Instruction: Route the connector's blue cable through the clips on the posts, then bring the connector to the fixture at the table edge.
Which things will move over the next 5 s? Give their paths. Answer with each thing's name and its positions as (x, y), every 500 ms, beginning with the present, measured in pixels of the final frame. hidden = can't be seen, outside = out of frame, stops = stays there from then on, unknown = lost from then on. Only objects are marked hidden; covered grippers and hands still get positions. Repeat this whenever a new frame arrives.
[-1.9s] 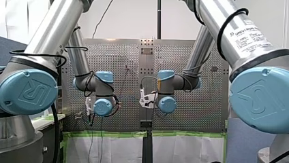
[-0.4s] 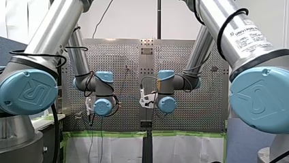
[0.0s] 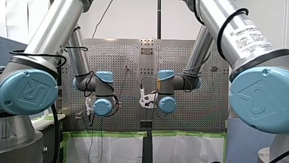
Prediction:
robot's left gripper: (114, 99) (114, 99) (114, 99) (114, 99) (114, 99) (114, 99) (114, 99) (114, 99) (113, 105) stops
robot's right gripper: (155, 96) (155, 96) (155, 96) (155, 96) (155, 96) (155, 96) (155, 96) (155, 96) (155, 96) (156, 101) (159, 112)

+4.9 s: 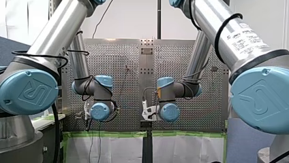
thin blue cable with connector: (106, 122) (103, 122) (104, 115) (105, 110) (105, 106) (105, 102) (106, 102) (106, 102) (108, 102) (110, 101) (110, 101)
robot's left gripper: (113, 105) (110, 105) (110, 96) (110, 84) (108, 76) (111, 72) (112, 72) (111, 71) (113, 72) (114, 69) (116, 71)
robot's right gripper: (159, 111) (159, 112) (156, 100) (157, 88) (156, 72) (157, 66) (157, 70) (159, 66) (162, 66) (164, 67) (164, 66)

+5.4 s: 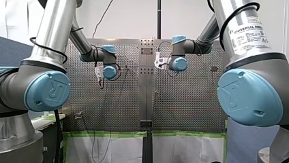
thin blue cable with connector: (110, 101) (111, 101) (111, 101) (112, 102) (114, 102) (114, 102) (115, 101) stops
robot's left gripper: (116, 68) (116, 70) (116, 71) (115, 71) (116, 73) (116, 73) (117, 73) (115, 73) (119, 77) (124, 75) (122, 69)
robot's right gripper: (166, 64) (166, 65) (166, 66) (168, 65) (173, 66) (173, 66) (172, 67) (171, 68) stops

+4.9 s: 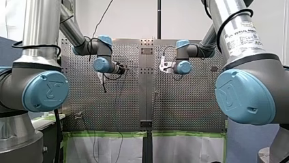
robot's left gripper: (123, 70) (121, 64) (119, 68) (121, 68) (121, 68) (122, 67) (129, 65) (135, 68) (143, 72) (142, 73) (137, 68)

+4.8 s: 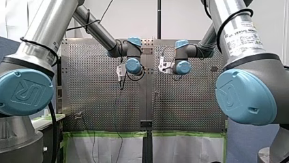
robot's left gripper: (139, 71) (134, 66) (140, 70) (137, 70) (136, 68) (134, 70) (135, 69) (133, 69) (137, 71) (139, 74) (143, 81)
robot's right gripper: (169, 69) (168, 70) (168, 70) (168, 70) (168, 70) (167, 70) (167, 70) (167, 70) (169, 72) (173, 78) (174, 83)

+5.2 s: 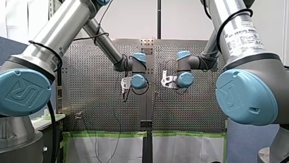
thin blue cable with connector: (118, 107) (119, 108) (120, 110) (122, 110) (123, 111) (124, 111) (125, 111) stops
robot's left gripper: (143, 84) (143, 91) (143, 93) (143, 96) (143, 95) (144, 96) (146, 96) (146, 95) stops
robot's right gripper: (175, 85) (177, 90) (178, 98) (181, 97) (183, 97) (185, 96) (187, 95) (187, 94) stops

